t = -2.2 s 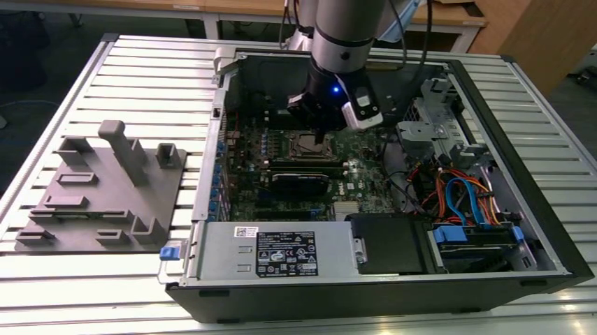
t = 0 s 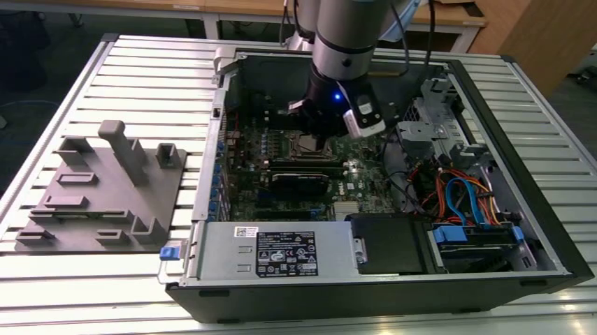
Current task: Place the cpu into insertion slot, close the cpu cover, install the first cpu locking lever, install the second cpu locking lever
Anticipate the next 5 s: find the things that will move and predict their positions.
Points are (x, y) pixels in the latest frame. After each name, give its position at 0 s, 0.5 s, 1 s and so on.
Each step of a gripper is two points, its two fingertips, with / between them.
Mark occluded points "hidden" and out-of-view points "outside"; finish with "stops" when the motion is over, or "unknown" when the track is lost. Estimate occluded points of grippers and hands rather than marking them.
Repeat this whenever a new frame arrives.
gripper: (318, 150)/(318, 150) (319, 155)/(319, 155) (319, 156)/(319, 156) (319, 156)/(319, 156) (319, 156)/(319, 156) (318, 154)/(318, 154) (317, 152)/(316, 152) (313, 154)/(313, 154) (310, 155)/(310, 155) (306, 155)/(306, 155) (304, 157)/(304, 157)

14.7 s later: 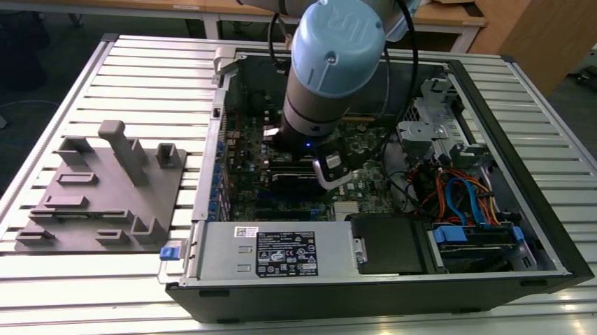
gripper: (296, 161)/(296, 161) (295, 161)/(295, 161) (294, 161)/(294, 161) (292, 160)/(292, 160) (290, 161)/(290, 161) (289, 160)/(289, 160) (288, 160)/(288, 160) (286, 158)/(286, 158) stops

